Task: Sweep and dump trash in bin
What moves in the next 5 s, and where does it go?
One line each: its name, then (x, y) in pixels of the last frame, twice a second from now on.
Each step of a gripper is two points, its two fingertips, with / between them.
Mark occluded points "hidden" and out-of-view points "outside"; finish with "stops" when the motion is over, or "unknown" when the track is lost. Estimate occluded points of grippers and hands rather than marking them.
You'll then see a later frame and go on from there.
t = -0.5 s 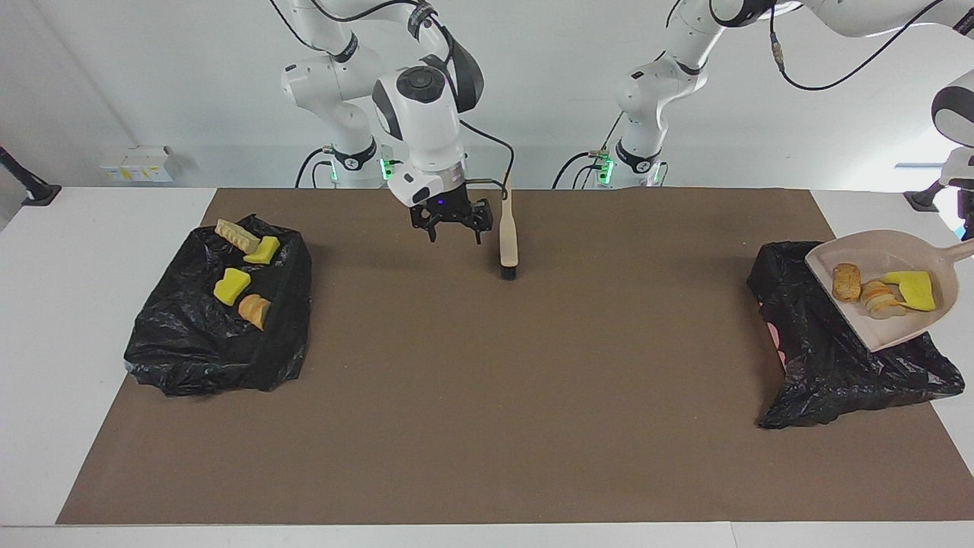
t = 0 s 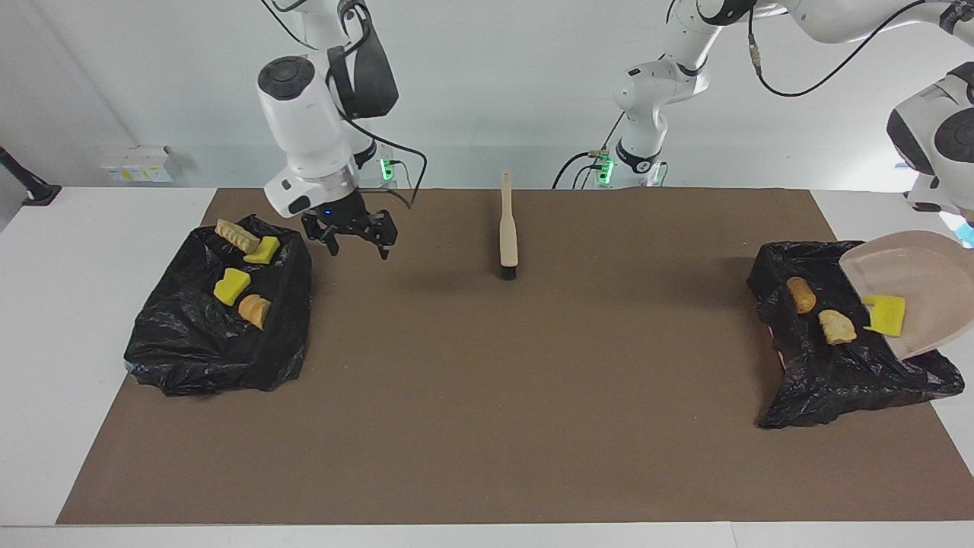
beige dustpan: (918, 289) (889, 290) (860, 291) (770, 307) (680, 323) (597, 307) (525, 329) (511, 347) (502, 353) stops
robot's left gripper: outside outside (927, 226)/(942, 238) (801, 247)/(817, 257) (705, 250)/(722, 256) (608, 236)/(624, 240) (532, 264)/(546, 266) (513, 284)/(527, 286) (505, 295)/(524, 297) (550, 290)/(595, 289) (648, 303)/(694, 299)
robot's right gripper: (341, 253)/(387, 256) (232, 202)/(283, 205) (211, 159)/(266, 161) (224, 160)/(278, 161) (224, 160)/(278, 161) (220, 161)/(274, 163) (220, 162)/(274, 164) (221, 162)/(276, 161) (217, 162)/(273, 162) stops

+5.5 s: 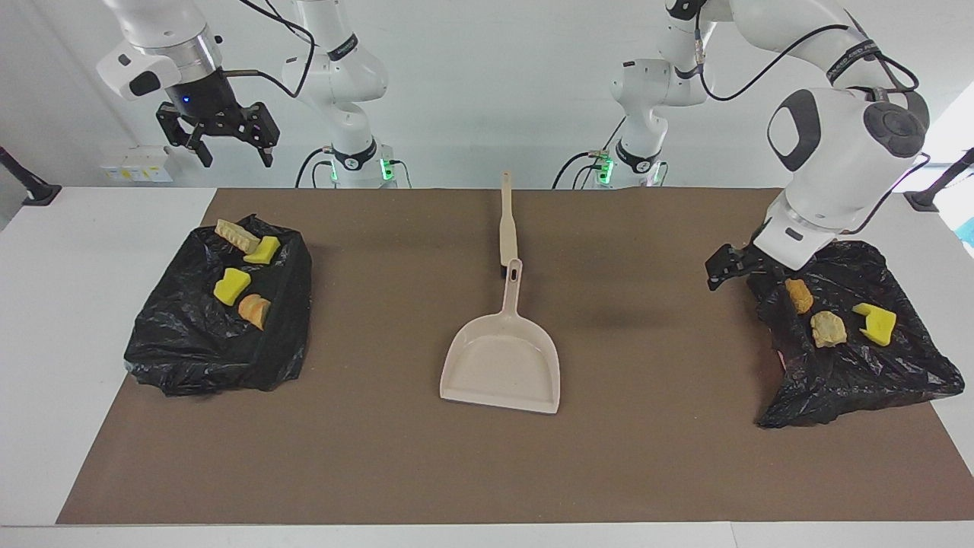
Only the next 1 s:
robot's left gripper: (716, 286)/(764, 287) (747, 275)/(795, 274) (748, 245)/(797, 244)

